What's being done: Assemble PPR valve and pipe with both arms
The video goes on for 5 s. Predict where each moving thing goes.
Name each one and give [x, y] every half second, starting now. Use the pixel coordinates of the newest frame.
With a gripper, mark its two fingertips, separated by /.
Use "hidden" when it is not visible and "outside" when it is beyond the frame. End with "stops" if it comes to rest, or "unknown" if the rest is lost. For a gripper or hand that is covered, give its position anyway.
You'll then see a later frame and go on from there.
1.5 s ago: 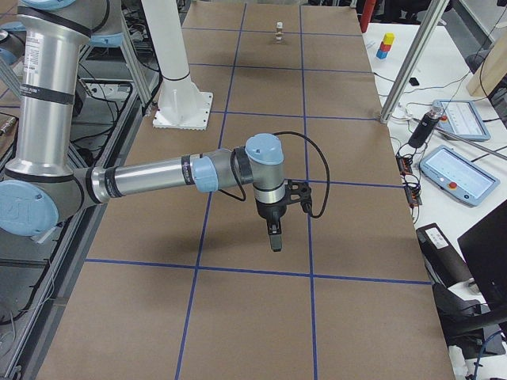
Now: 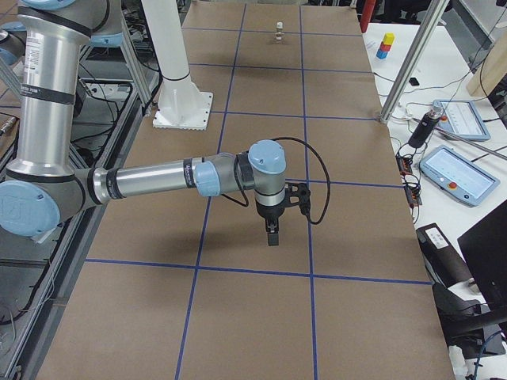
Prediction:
white PPR valve with brass body: [279, 32] [279, 32] [279, 32] [279, 32] [279, 32] [279, 32] [279, 32] [278, 35] [277, 41] [269, 68] [269, 90]
robot's left gripper: outside/[272, 3] [280, 6]/[278, 12] [280, 18]/[278, 24] [281, 23]/[278, 30] [280, 24]/[278, 30] [278, 25]/[276, 31] [277, 28]/[276, 32] [278, 29]/[277, 32] [279, 28]/[278, 31] [266, 63]/[267, 66] [266, 85]/[267, 89]

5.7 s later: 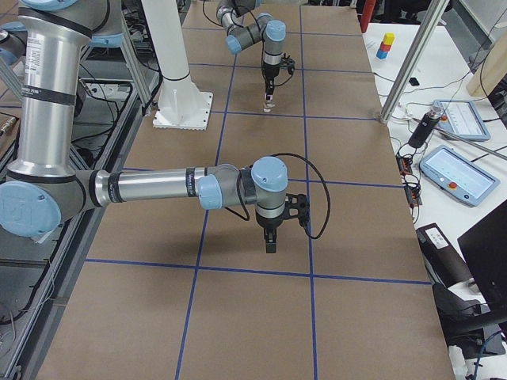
robot's left gripper: [265, 98]/[266, 102] [265, 100]/[266, 105] [263, 102]/[264, 106] [262, 103]/[263, 108] [262, 103]/[263, 108] [261, 96]/[263, 106] [257, 82]/[257, 91] stops
robot's right gripper: [269, 223]/[271, 249] [268, 223]/[269, 248] [268, 223]/[269, 249] [267, 224]/[269, 249] [267, 224]/[268, 250] [268, 213]/[271, 237] [263, 183]/[263, 205] [243, 162]/[240, 181] [237, 164]/[233, 181] [233, 168]/[228, 183] [230, 171]/[226, 184]

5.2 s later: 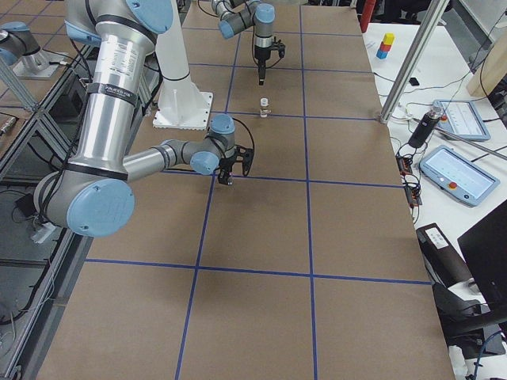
small metal pipe fitting: [230, 181] [230, 181] [240, 163] [251, 143] [260, 124] [267, 104] [269, 95] [267, 94] stops
robot's left gripper: [259, 79]/[259, 88] [259, 79]/[259, 88] [259, 79]/[259, 88] [259, 74]/[258, 83] [263, 65]/[260, 73] [266, 56]/[262, 63] stops
robot's right gripper: [229, 172]/[225, 184] [228, 176]/[227, 181] [232, 170]/[231, 175] [249, 144]/[247, 148] [262, 111]/[260, 115] [271, 95]/[267, 97] [269, 91]/[265, 93] [267, 93]/[263, 95] stops

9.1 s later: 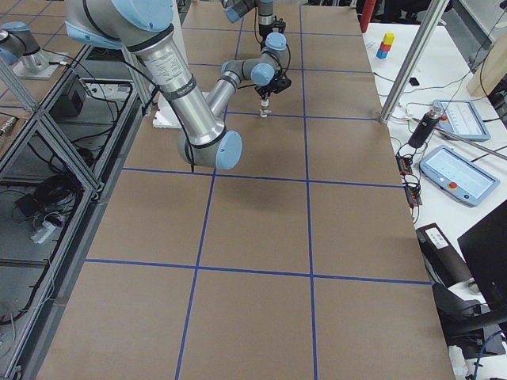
robot's left gripper: [267, 55]/[263, 63] [267, 55]/[263, 63] [267, 55]/[263, 62] [266, 52]/[263, 59] [272, 38]/[268, 44] [277, 19]/[272, 26] [278, 2]/[273, 8] outside/[273, 4] stops
robot's right gripper: [267, 97]/[263, 99] [268, 96]/[261, 100] [271, 91]/[257, 100] [271, 92]/[257, 102] [278, 110]/[266, 124] [281, 154]/[275, 171] [275, 201]/[272, 223] [264, 228]/[264, 254] [260, 234]/[262, 261] [265, 231]/[268, 258] [271, 228]/[274, 254]

